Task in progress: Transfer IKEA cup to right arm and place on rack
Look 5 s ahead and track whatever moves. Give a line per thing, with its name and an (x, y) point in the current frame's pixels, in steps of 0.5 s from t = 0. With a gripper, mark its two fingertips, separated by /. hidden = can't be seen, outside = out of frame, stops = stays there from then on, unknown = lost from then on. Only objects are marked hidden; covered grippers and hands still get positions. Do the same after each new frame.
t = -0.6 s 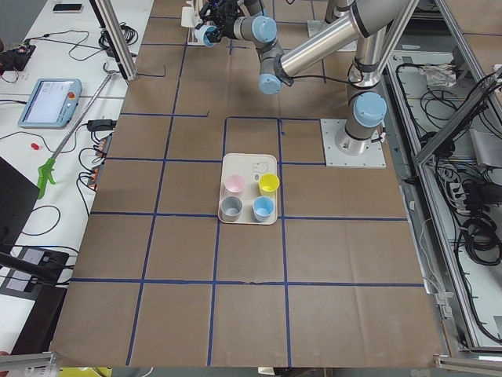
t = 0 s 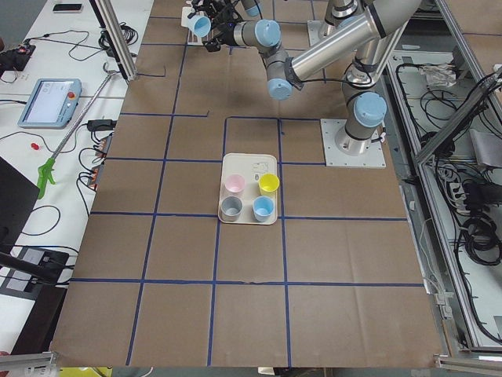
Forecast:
robot's left gripper: (204, 44)/(217, 29) (210, 57)/(219, 38) (214, 70)/(218, 49) (219, 66)/(221, 48) (228, 61)/(230, 45) (231, 65)/(233, 49) stops
robot's right gripper: (190, 21)/(198, 33) (182, 5)/(188, 16) outside outside outside outside outside outside outside outside outside

